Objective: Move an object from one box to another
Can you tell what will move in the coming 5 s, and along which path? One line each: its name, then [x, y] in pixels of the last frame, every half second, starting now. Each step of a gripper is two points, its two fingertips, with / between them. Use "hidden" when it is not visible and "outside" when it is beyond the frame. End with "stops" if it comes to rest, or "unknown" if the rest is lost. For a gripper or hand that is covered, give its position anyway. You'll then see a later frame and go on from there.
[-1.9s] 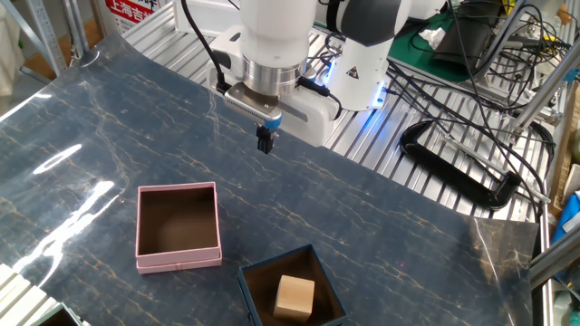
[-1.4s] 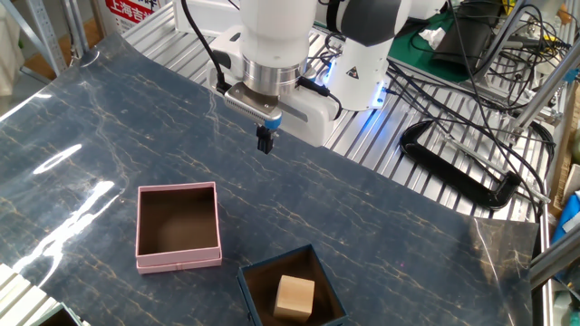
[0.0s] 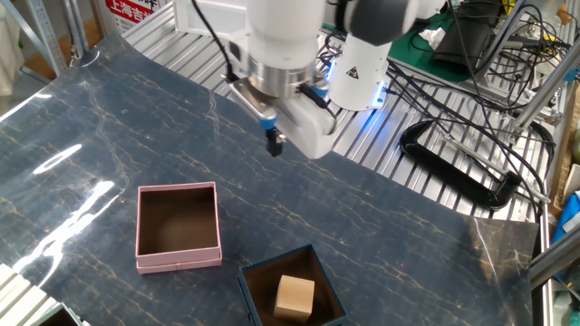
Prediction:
gripper: [276, 154]/[276, 154] [293, 160]/[293, 160] [303, 176]/[303, 176] [304, 184]/[304, 184] [304, 184]/[304, 184] [305, 185]/[305, 185] [307, 201]/[307, 201] [309, 219]/[309, 219] [308, 240]/[308, 240] [306, 251]/[306, 251] [305, 262]/[305, 262]

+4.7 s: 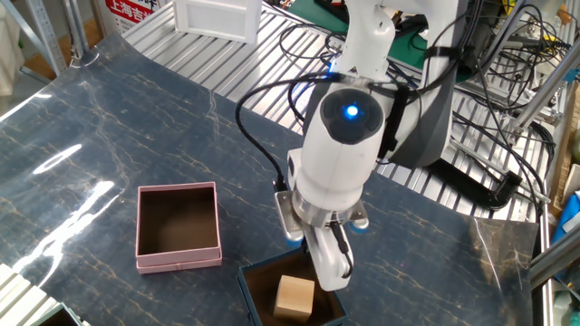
gripper: [305, 257]/[305, 257] [306, 267]/[306, 267] [304, 279]/[304, 279] [302, 283]/[302, 283] [301, 286]/[301, 286] [301, 286]/[301, 286] [301, 286]/[301, 286] [298, 265]/[302, 311] [298, 270]/[299, 314] [298, 273]/[297, 317] [297, 274]/[297, 319]

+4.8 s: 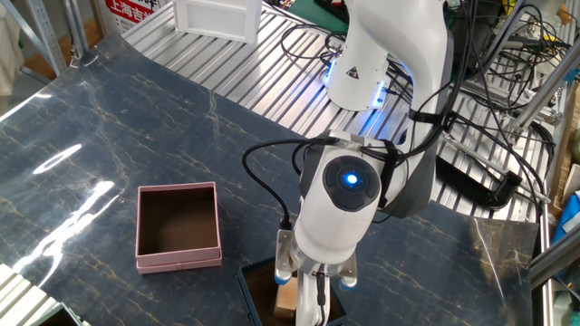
wooden cube: [295, 298] [295, 298] [295, 298] [295, 295] [295, 295] [303, 295] [310, 287] [312, 277] [303, 264] [291, 255] [276, 246]
gripper: [298, 274]/[297, 319] [297, 275]/[296, 319] [297, 275]/[296, 319] [297, 275]/[296, 319] [297, 282]/[296, 310] [306, 279]/[307, 309] [312, 273]/[316, 303] [312, 262]/[323, 292] [302, 246]/[319, 273] [282, 233]/[302, 258] [268, 226]/[288, 250]

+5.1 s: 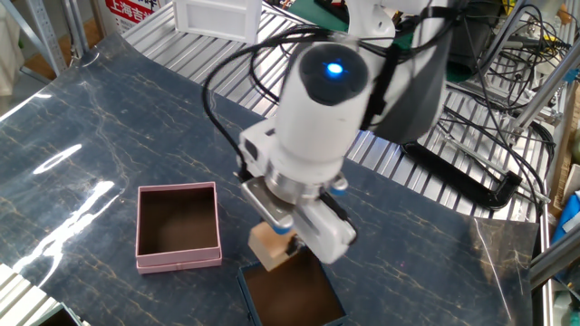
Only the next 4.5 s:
wooden cube: [273, 244] [254, 236] [241, 230] [237, 227] [237, 226] [236, 225] [214, 211] [193, 201] [185, 200] [180, 206]
gripper: [268, 227]/[289, 250] [249, 220]/[271, 242] [236, 215]/[258, 235] [227, 211]/[249, 229] [228, 211]/[249, 229] [229, 209]/[248, 230] [213, 198]/[231, 219] [189, 187]/[208, 207] [179, 186]/[198, 204] [173, 190]/[193, 207]

